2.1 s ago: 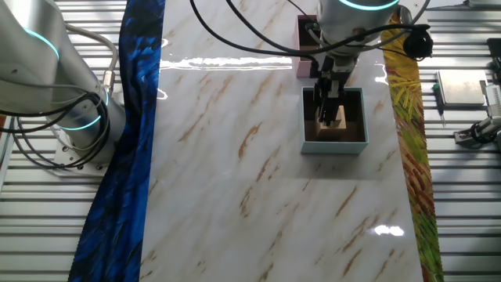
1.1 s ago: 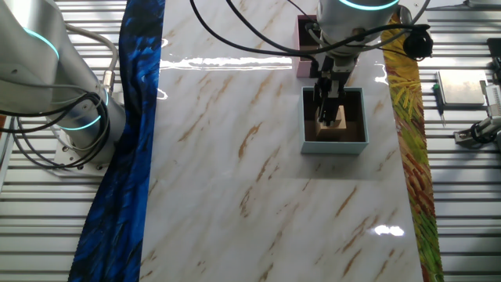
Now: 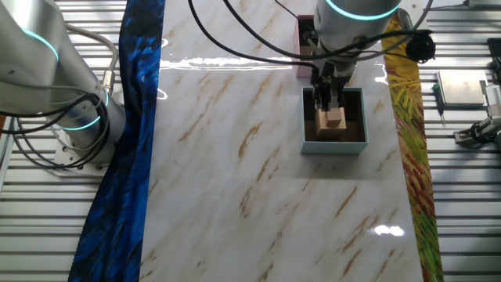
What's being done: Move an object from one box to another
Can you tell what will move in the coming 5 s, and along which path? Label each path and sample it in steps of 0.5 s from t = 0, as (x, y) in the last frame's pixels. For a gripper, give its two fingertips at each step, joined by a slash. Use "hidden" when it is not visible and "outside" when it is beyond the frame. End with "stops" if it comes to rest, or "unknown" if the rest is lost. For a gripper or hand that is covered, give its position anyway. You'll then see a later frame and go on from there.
black two-finger gripper: (323, 106)/(326, 111) (323, 105)/(325, 110) (322, 105)/(324, 110) (322, 110)/(327, 114) (333, 113)/(338, 115) (352, 117)/(357, 118) (347, 114)/(361, 117) (342, 112)/(365, 117) (337, 111)/(367, 116) (330, 112)/(360, 117) (324, 114)/(353, 118)

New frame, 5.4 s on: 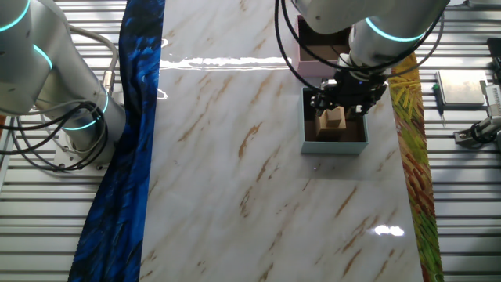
rectangular wooden block: (333, 118) (334, 116) (335, 115) (335, 113) (335, 113) (335, 113) (335, 104) (333, 72) (331, 66) (330, 60) (328, 48)
black two-finger gripper: (319, 115)/(348, 118) (322, 115)/(346, 118) (325, 115)/(345, 118) (326, 113)/(344, 117) (326, 113)/(344, 116) (326, 113)/(344, 116) (326, 104)/(344, 107) (324, 70)/(341, 75) (322, 64)/(340, 70) (321, 59)/(339, 64) (319, 46)/(337, 51)

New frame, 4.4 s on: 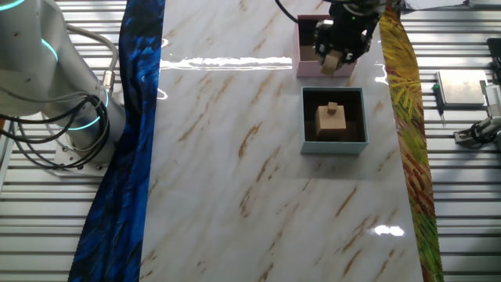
rectangular wooden block: (330, 63) (328, 50) (325, 45) (317, 52) (315, 54) (309, 54) stops
black two-finger gripper: (322, 61)/(339, 67) (320, 49)/(337, 53) (316, 43)/(334, 47) (308, 51)/(326, 53) (306, 55)/(323, 56) (301, 56)/(328, 58) (305, 57)/(324, 58) (309, 57)/(320, 58) (312, 57)/(316, 58) (322, 68)/(326, 69) (331, 80)/(335, 82)

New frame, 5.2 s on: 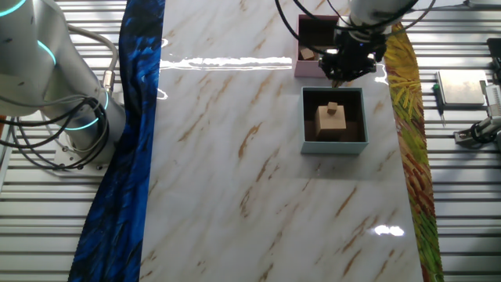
small wooden cube: (332, 108) (332, 108) (332, 108) (332, 108) (332, 108) (332, 108) (332, 104) (332, 99) (332, 96) (331, 92) (332, 76)
black two-finger gripper: (333, 85)/(338, 87) (333, 86)/(339, 88) (328, 90)/(346, 94) (323, 97)/(349, 102) (319, 106)/(347, 109) (320, 108)/(343, 110) (322, 104)/(341, 107) (324, 100)/(339, 102) (325, 98)/(338, 100) (325, 93)/(338, 96) (325, 76)/(338, 79)

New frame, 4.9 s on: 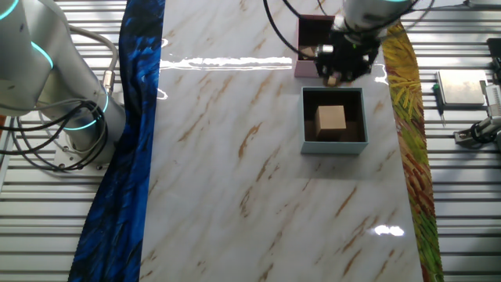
small wooden cube: (332, 81) (330, 55) (327, 49) (324, 43) (320, 36) (317, 30) (313, 23) (311, 20) (309, 20) (309, 26) (315, 51)
black two-finger gripper: (326, 81)/(338, 84) (324, 56)/(337, 58) (321, 50)/(333, 52) (317, 44)/(330, 46) (314, 37)/(327, 40) (310, 31)/(323, 33) (307, 24)/(319, 26) (305, 21)/(317, 23) stops

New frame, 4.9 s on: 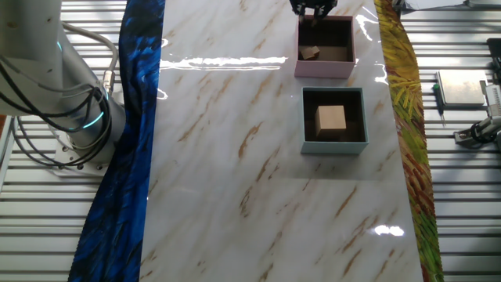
black two-finger gripper: (301, 22)/(314, 23) (303, 27)/(317, 29) (307, 33)/(315, 34) (308, 36)/(313, 37) (311, 45)/(316, 46) (321, 66)/(325, 67) (321, 70)/(330, 72) (321, 74)/(333, 77) (330, 93)/(341, 95) (334, 105)/(348, 108) (327, 105)/(353, 109)

